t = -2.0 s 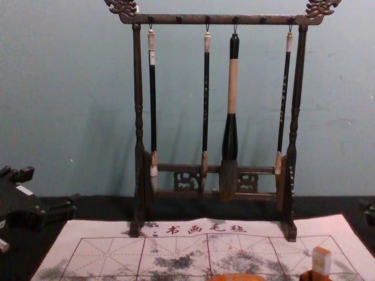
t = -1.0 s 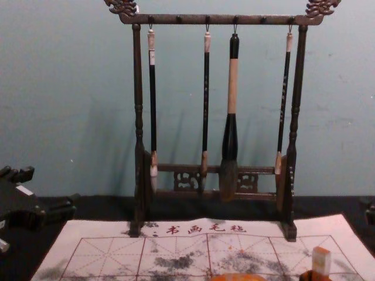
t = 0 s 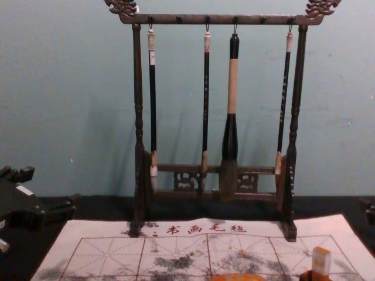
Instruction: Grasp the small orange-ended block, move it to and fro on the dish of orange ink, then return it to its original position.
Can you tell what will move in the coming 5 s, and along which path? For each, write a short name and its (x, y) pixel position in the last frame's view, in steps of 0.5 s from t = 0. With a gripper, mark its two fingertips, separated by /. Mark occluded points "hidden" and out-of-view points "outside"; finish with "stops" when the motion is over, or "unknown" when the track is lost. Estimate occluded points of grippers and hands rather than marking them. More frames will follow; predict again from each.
small orange-ended block: (320, 275) (320, 275) (320, 275) (320, 275) (320, 275) (320, 275) (320, 275) (320, 275) (320, 275) (320, 275) (324, 260)
robot's right gripper: (364, 202)/outside (364, 192)/outside (345, 194)/outside (318, 238)/(355, 217) (306, 266)/(342, 243) (303, 268)/(339, 246) (305, 266)/(337, 246) (314, 260)/(330, 250) (323, 257)/(327, 255) (323, 257)/(327, 255) (326, 250)/(330, 248)

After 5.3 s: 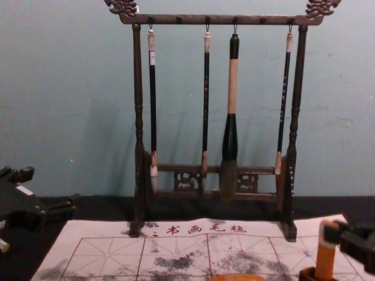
small orange-ended block: (326, 251) (292, 232) (260, 244) (239, 269) (229, 279) (230, 275) (240, 268) (258, 267) (253, 276) (245, 273) (238, 268)
robot's right gripper: (331, 229)/(335, 227) (302, 191)/(306, 189) (262, 228)/(266, 225) (237, 253)/(240, 249) (230, 264)/(233, 260) (226, 259)/(229, 255) (241, 249)/(245, 245) (262, 248)/(265, 245) (256, 261)/(259, 257) (236, 264)/(239, 260) (234, 250)/(238, 246)

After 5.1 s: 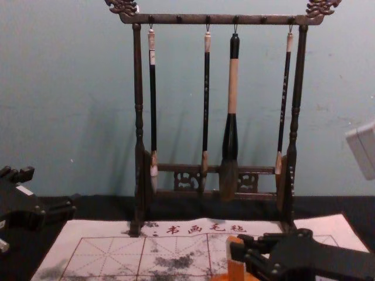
small orange-ended block: (236, 266) (255, 262) (265, 269) (255, 278) (240, 275) (244, 265) (263, 264) (266, 273) (251, 277) (243, 274) (247, 274)
robot's right gripper: (236, 247)/(240, 244) (257, 241)/(261, 238) (269, 250)/(272, 247) (257, 261)/(260, 257) (241, 257)/(244, 253) (243, 246)/(247, 242) (264, 244)/(267, 240) (268, 256)/(271, 253) (250, 262)/(253, 258) (243, 253)/(246, 250) (258, 246)/(261, 243)

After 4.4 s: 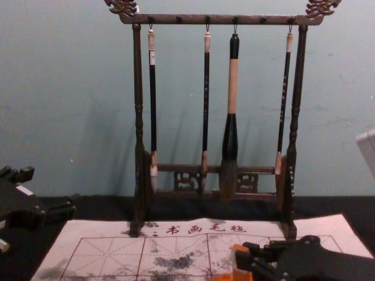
small orange-ended block: (242, 274) (246, 274) (251, 274) (255, 274) (288, 255) (321, 235) (332, 237) (326, 252) (321, 267) (319, 274) (319, 276)
robot's right gripper: (242, 255)/(246, 252) (254, 246)/(258, 243) (269, 249)/(272, 246) (257, 256)/(260, 252) (278, 214)/(282, 211) (330, 196)/(333, 194) (342, 218)/(345, 215) (336, 240)/(339, 237) (326, 252)/(329, 249) (322, 259)/(325, 257) (322, 260)/(325, 256)

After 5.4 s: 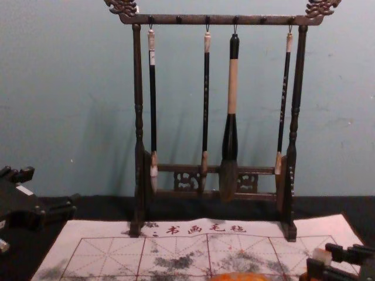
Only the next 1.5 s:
robot's right gripper: (314, 263)/(328, 251) (305, 270)/(335, 245) (306, 248)/(341, 223) (351, 205)/outside

